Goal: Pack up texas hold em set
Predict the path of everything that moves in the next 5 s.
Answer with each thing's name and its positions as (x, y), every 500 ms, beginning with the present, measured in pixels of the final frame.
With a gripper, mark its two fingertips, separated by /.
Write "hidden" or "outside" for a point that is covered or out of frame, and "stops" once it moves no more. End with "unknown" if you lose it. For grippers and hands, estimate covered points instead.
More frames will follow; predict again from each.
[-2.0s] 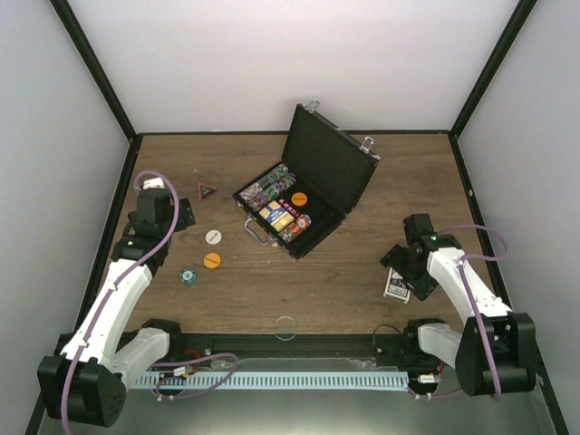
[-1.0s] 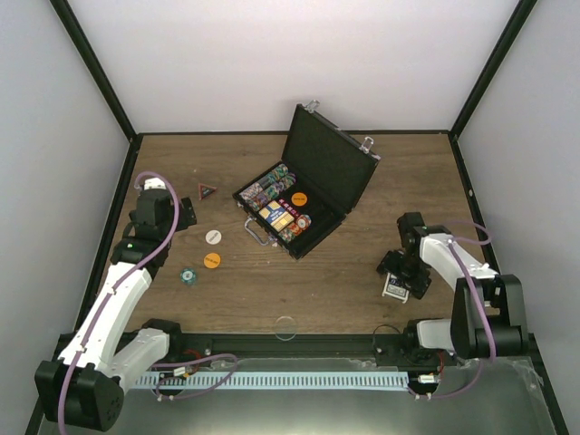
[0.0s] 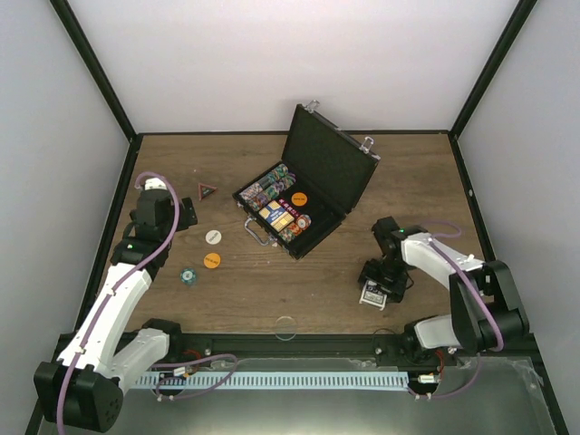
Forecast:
black poker case: (308, 184) (308, 184) (308, 184) (308, 184) (308, 184) (308, 184) (308, 184) (308, 184) (308, 185) (311, 189) (314, 195)
black and white card deck: (375, 289) (340, 277) (322, 260) (312, 241) (302, 222) (302, 193) (296, 191) (298, 193) (301, 197) (302, 202) (304, 207)
robot's left gripper: (150, 207)/(187, 201) (151, 207)/(187, 200) (151, 207)/(187, 201) (150, 207)/(187, 201) (156, 176)/(193, 172) (168, 175)/(204, 173) (165, 184)/(201, 183) stops
robot's right gripper: (362, 288)/(384, 300) (321, 276)/(345, 275) (315, 275)/(340, 267) (315, 272)/(335, 265) (288, 219)/(308, 210) (288, 192)/(304, 180) (285, 195)/(299, 183) (287, 198)/(301, 185) (291, 202)/(305, 190) (293, 208)/(307, 196) (292, 216)/(311, 201)

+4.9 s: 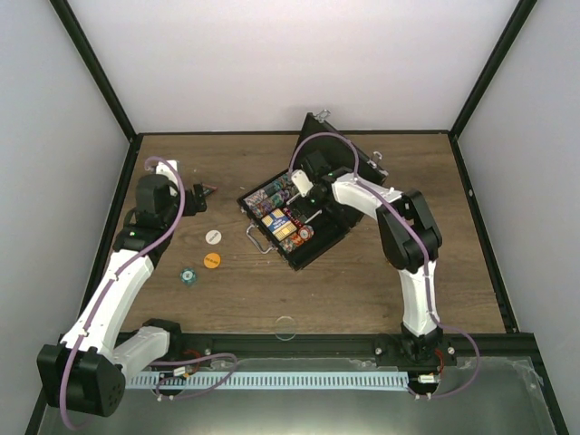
robot's right gripper: (292, 216)/(311, 201) (291, 205)/(305, 194) (294, 210)/(305, 203) (290, 205)/(302, 197) (290, 205)/(299, 199) (289, 206)/(301, 199) (295, 215)/(308, 207) (296, 220)/(312, 211) (266, 265)/(290, 249) (267, 317)/(296, 303) (274, 337)/(302, 322)

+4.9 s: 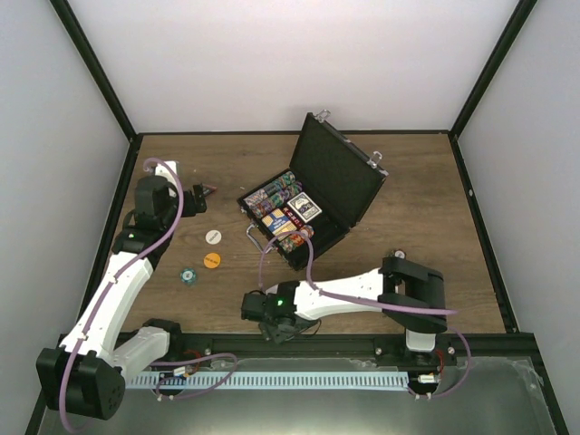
robot's left gripper: (165, 186)/(201, 185) (165, 186)/(201, 185) (165, 187)/(201, 186) (166, 187)/(202, 186) (168, 188)/(203, 187) (168, 188)/(203, 187) (181, 181)/(214, 177) (189, 180)/(218, 174) (189, 188)/(215, 183) (192, 190)/(216, 187) (195, 189)/(217, 188)
robot's right gripper: (274, 336)/(302, 321) (277, 335)/(297, 324) (280, 300)/(301, 291) (295, 207)/(315, 204) (292, 203)/(311, 199) (291, 205)/(314, 199) (286, 189)/(316, 180) (300, 195)/(331, 183) (303, 196)/(333, 184) stops

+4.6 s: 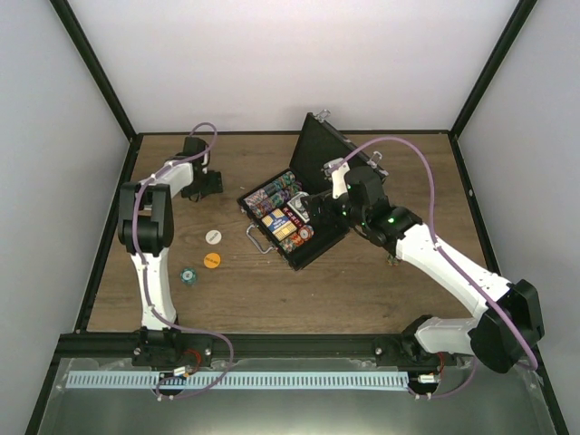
robot's left gripper: (193, 191)/(216, 188) (197, 189)/(216, 188) (195, 190)/(213, 190) (227, 177)/(247, 182) (277, 208)/(296, 214) (287, 219)/(305, 225) (287, 218)/(306, 222) (289, 214)/(308, 218) (289, 215)/(309, 219) (288, 215)/(311, 218) (280, 204)/(304, 207)
robot's right gripper: (302, 199)/(333, 187) (302, 199)/(333, 188) (303, 199)/(333, 188) (305, 197)/(336, 186) (311, 192)/(343, 181) (321, 187)/(355, 177) (320, 188)/(354, 178) (319, 188)/(352, 179) (318, 189)/(352, 179) (318, 190)/(352, 181) (317, 192)/(349, 184)

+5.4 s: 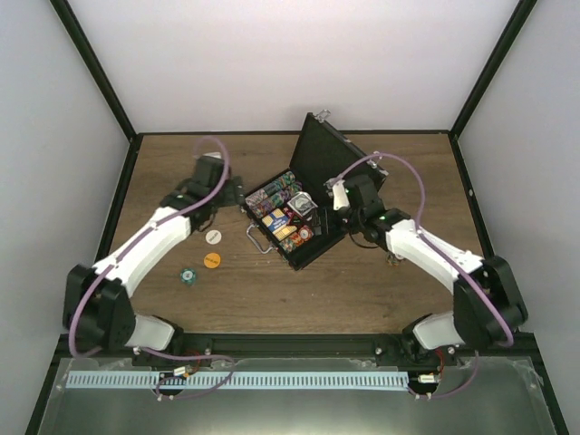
robot's left gripper: (208, 188)/(240, 186) (178, 186)/(214, 187) (177, 182)/(214, 183) (178, 182)/(214, 183) (180, 182)/(216, 185) (182, 186)/(217, 187) (139, 190)/(175, 181) (142, 191)/(178, 183) stops
robot's right gripper: (304, 218)/(327, 214) (299, 231)/(320, 227) (294, 233)/(314, 228) (284, 238)/(303, 232) (282, 241)/(302, 233) (286, 224)/(311, 215) (237, 253)/(259, 236) (211, 268)/(228, 248) (209, 273)/(224, 252) (208, 270)/(219, 253) (215, 270)/(224, 257)

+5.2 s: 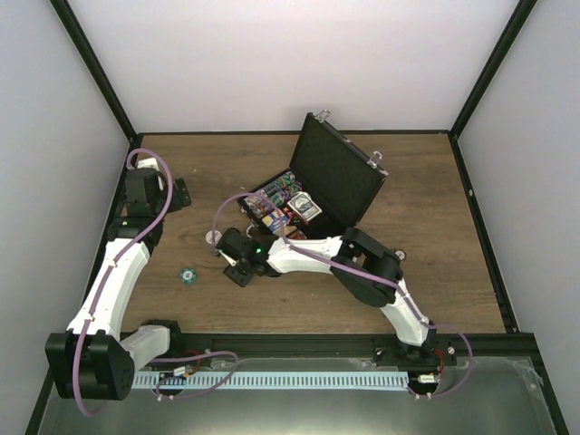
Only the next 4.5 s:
robot's right gripper: (231, 275)/(240, 263) (234, 259)/(245, 248) (274, 215)/(287, 208) (270, 225)/(282, 218) (264, 226)/(280, 216) (230, 227)/(247, 213) (218, 251)/(235, 233) (209, 246)/(224, 229) (208, 242)/(218, 230) (229, 251)/(239, 240)

